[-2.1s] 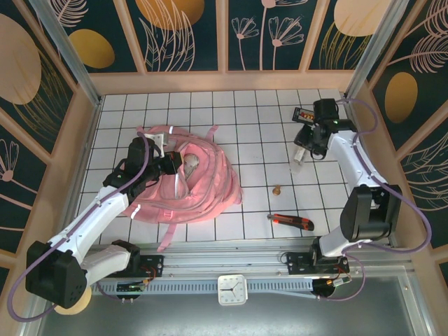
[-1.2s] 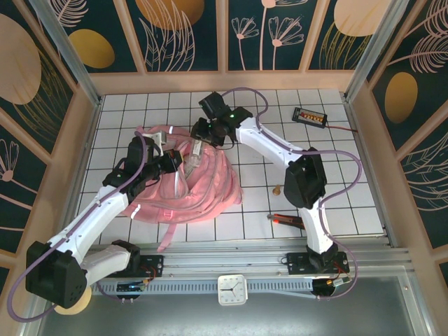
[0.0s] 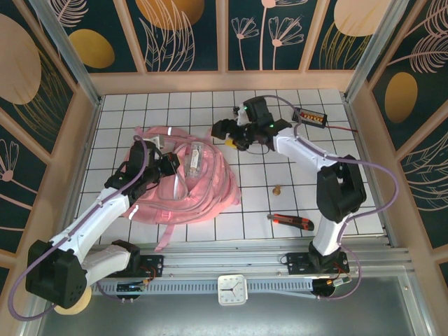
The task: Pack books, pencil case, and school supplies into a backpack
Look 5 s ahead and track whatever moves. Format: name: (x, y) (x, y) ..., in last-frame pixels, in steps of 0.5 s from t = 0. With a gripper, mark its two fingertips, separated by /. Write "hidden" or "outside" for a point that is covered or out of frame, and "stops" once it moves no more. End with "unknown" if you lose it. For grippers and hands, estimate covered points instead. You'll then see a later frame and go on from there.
pink backpack: (181, 177) (181, 177) (178, 178) (175, 179) (175, 179) (174, 179) (173, 178) (172, 177) stops
clear plastic pencil case: (195, 160) (195, 160) (193, 163) (191, 168) (189, 173) (187, 176) (186, 178) hidden hidden hidden hidden
robot's left gripper: (177, 159)/(177, 159) (177, 159)/(177, 159) (177, 159)/(178, 159) (178, 162)/(178, 162) (177, 161)/(178, 161) (180, 161)/(180, 161) (180, 157)/(181, 157) (170, 163)/(190, 157) (154, 195)/(171, 180) (155, 197)/(170, 180) (160, 206)/(172, 188)
robot's right gripper: (210, 135)/(223, 141) (195, 139)/(203, 139) (193, 142)/(199, 141) (193, 153)/(196, 153) (192, 158)/(193, 158) (182, 170)/(184, 170) (182, 164)/(198, 169) (194, 152)/(213, 151) (192, 205)/(207, 191) (191, 206)/(201, 194) (192, 203)/(192, 202)

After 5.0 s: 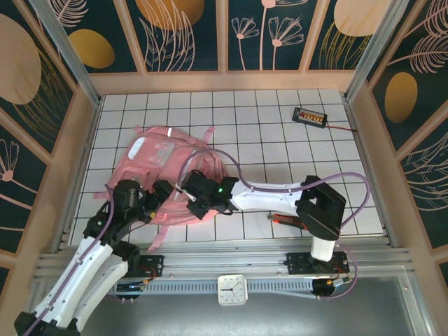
pink backpack: (169, 176) (167, 175) (168, 171) (168, 169) (171, 166) (176, 166) (184, 167) (195, 161) (210, 156) (213, 153) (213, 151)
robot's left gripper: (159, 206)/(172, 188) (167, 217)/(173, 197) (170, 196)/(171, 196) (165, 188)/(165, 188) (165, 185)/(166, 185) (149, 185)/(172, 176) (148, 189)/(168, 177) (159, 151)/(179, 140) (160, 189)/(177, 174) (175, 178)/(175, 177) (174, 177)/(174, 177)
robot's right gripper: (192, 203)/(192, 202) (189, 202)/(189, 202) (189, 200)/(189, 199) (205, 181)/(205, 180) (216, 159)/(216, 159) (216, 155)/(217, 155) (218, 174)/(218, 174) (204, 182)/(204, 182) (193, 182)/(193, 182) (198, 183)/(199, 183) (215, 180)/(216, 180)

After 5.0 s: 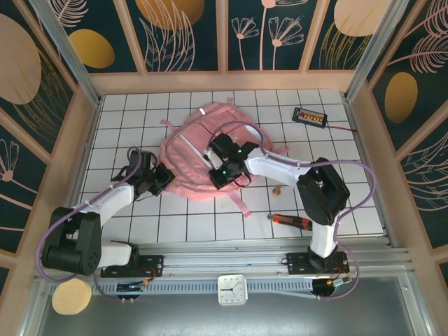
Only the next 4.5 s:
pink backpack: (214, 151) (213, 147) (212, 145) (209, 144) (205, 146) stops
robot's left gripper: (174, 177)/(174, 177) (174, 174)/(174, 173) (172, 173)/(172, 173) (171, 172)/(171, 172) (161, 172)/(162, 172) (150, 176)/(165, 162) (118, 156)/(141, 144) (115, 155)/(140, 147) (122, 155)/(146, 150) (124, 155)/(148, 151)
robot's right gripper: (214, 181)/(214, 181) (224, 169)/(224, 168) (227, 167)/(227, 167) (229, 163)/(229, 162) (238, 157)/(249, 147) (234, 130)/(254, 122) (293, 120)/(319, 120) (295, 151)/(319, 151) (299, 151)/(322, 151) (299, 151)/(323, 151)

